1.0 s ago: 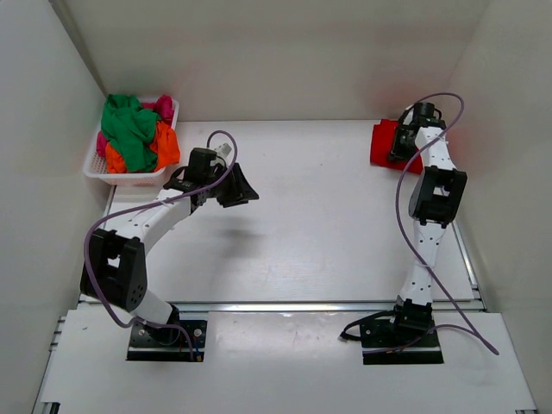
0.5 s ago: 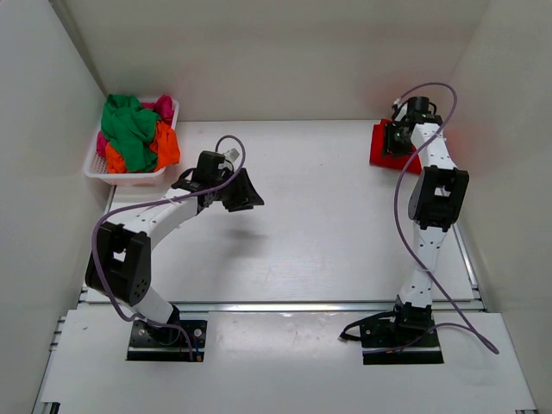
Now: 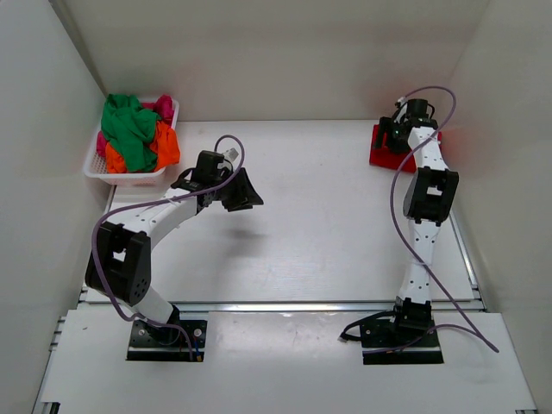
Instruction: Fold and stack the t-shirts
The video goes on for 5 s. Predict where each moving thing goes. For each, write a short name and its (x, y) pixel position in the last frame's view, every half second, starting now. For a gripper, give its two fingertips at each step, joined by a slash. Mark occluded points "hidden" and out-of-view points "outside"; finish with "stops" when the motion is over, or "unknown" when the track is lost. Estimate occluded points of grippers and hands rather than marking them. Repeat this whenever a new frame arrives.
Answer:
robot's left gripper: (251, 206)/(263, 202) (253, 206)/(264, 202) (252, 206)/(264, 202) (253, 207)/(264, 203) (253, 208)/(264, 204) (250, 206)/(261, 202) (250, 207)/(261, 202) (250, 207)/(261, 202) (244, 211)/(256, 207) (222, 225)/(246, 219) unknown
robot's right gripper: (374, 146)/(389, 149) (379, 155)/(387, 157) (382, 159)/(390, 161) (384, 155)/(400, 158) (380, 141)/(399, 140) (408, 148)/(420, 148) (401, 158)/(414, 157) (395, 156)/(420, 154) (387, 150)/(418, 150) (356, 195)/(385, 196) unknown

